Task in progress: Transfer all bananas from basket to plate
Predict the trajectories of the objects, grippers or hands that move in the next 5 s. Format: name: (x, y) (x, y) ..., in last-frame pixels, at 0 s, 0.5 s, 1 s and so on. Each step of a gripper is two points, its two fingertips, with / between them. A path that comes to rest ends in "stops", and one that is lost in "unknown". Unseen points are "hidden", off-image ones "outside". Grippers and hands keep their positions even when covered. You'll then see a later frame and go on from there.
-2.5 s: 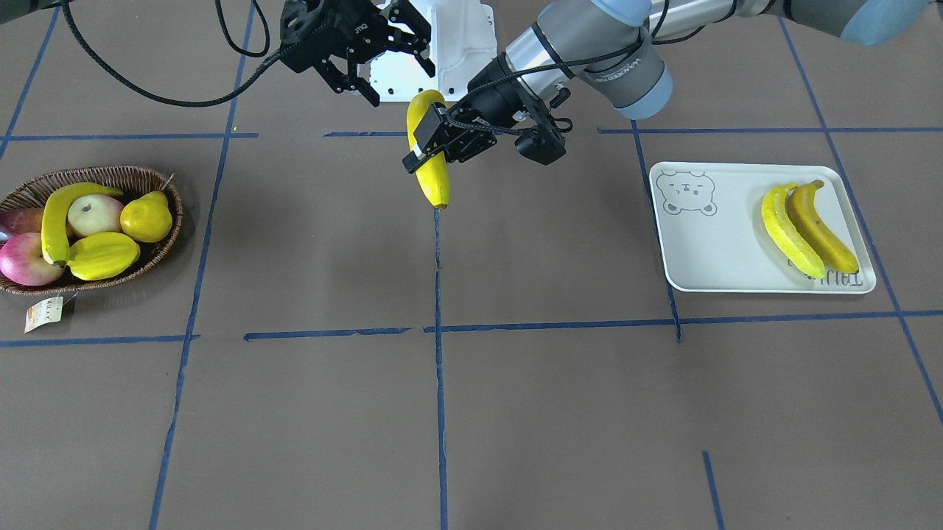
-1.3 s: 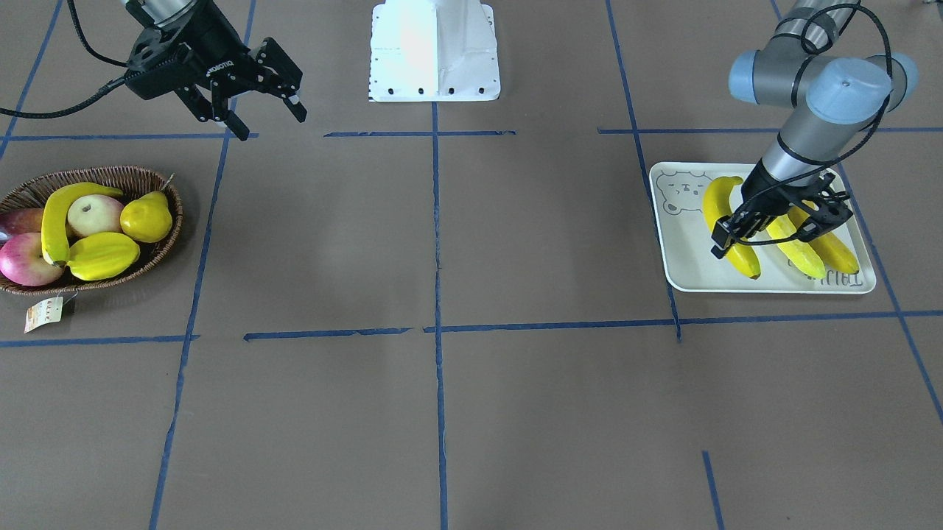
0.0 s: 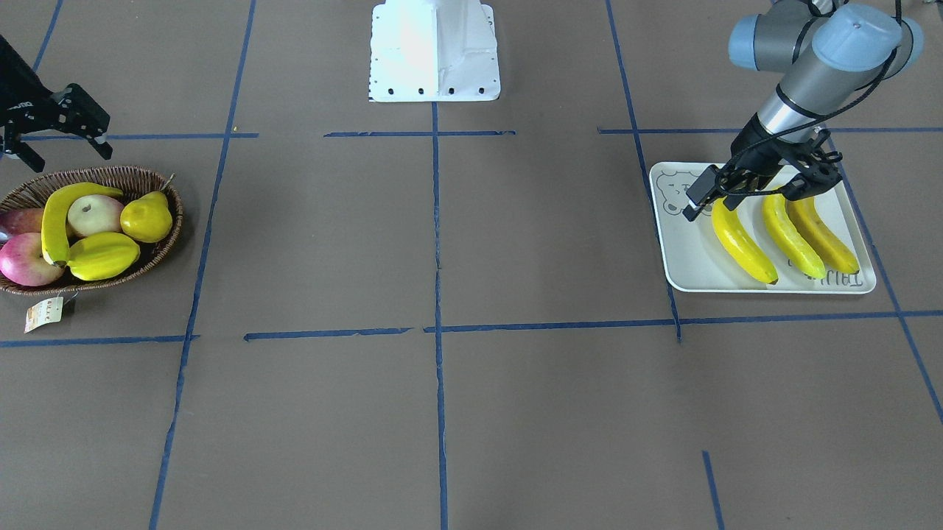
robot's left gripper: (724, 208)/(687, 218) (691, 206)/(656, 215) (686, 207)/(650, 215) (685, 207)/(649, 215) (684, 206)/(648, 214) (684, 205)/(648, 213) stops
robot's right gripper: (110, 156)/(47, 168) (69, 170)/(8, 185) (66, 189)/(15, 206) (68, 197)/(20, 212) (70, 204)/(24, 218) (71, 206)/(31, 218) (75, 204)/(36, 217) (80, 204)/(44, 216) (85, 203)/(64, 212) (76, 198)/(56, 207) (42, 181)/(24, 193)

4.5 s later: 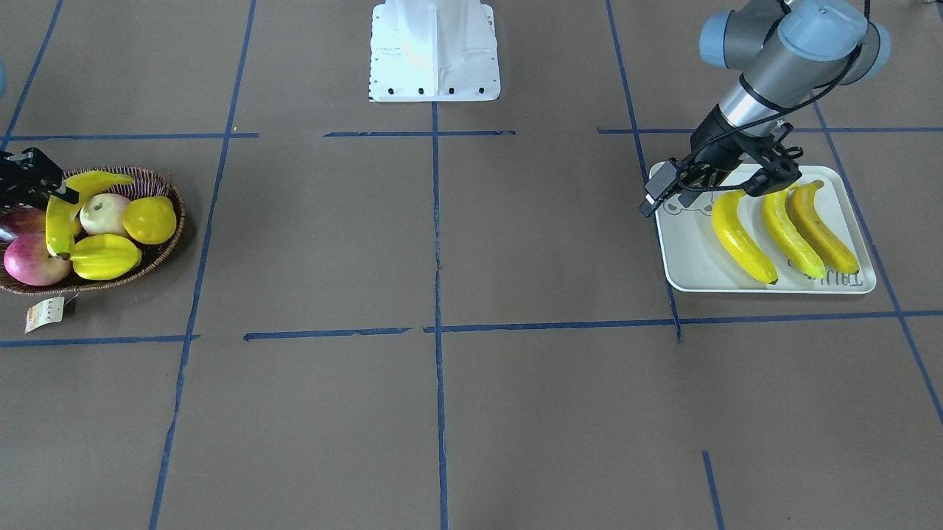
curved yellow banana: (71, 203) (65, 199) (112, 192) (268, 182) (352, 166) (396, 148) (435, 132) (438, 131) (438, 128) (480, 138) (549, 158)
robot's left gripper: (680, 205)/(644, 213) (677, 204)/(641, 212) (628, 205)/(591, 210) (561, 194)/(528, 188) (513, 176)/(484, 160) (484, 165)/(453, 147) (454, 162)/(422, 145) (443, 157)/(413, 142) (436, 158)/(419, 150) (441, 163)/(425, 156) (534, 206)/(518, 204)
robot's right gripper: (77, 199)/(58, 208) (43, 182)/(25, 193) (118, 194)/(100, 206) (282, 186)/(263, 198) (391, 140)/(372, 154) (427, 118)/(408, 133) (438, 116)/(419, 131) (439, 114)/(420, 129) (437, 109)/(417, 125) (435, 90)/(394, 125) (388, 103)/(346, 136)

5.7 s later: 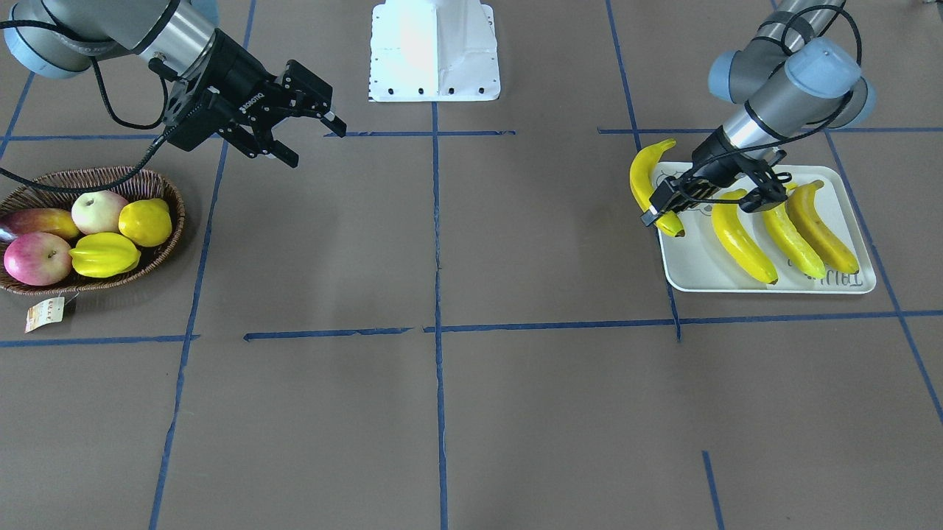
curved yellow banana: (650, 185) (667, 201) (684, 217) (689, 222) stops
robot's left gripper: (658, 220)/(644, 222) (695, 230)/(681, 233) (703, 233)/(688, 237) (735, 229)/(706, 234) (842, 238)/(809, 236) outside outside outside outside stops
robot's right gripper: (344, 132)/(301, 161) (341, 135)/(298, 163) (340, 137)/(296, 165) (327, 146)/(282, 172) (230, 194)/(177, 213) (73, 225)/(0, 243) outside outside outside outside outside

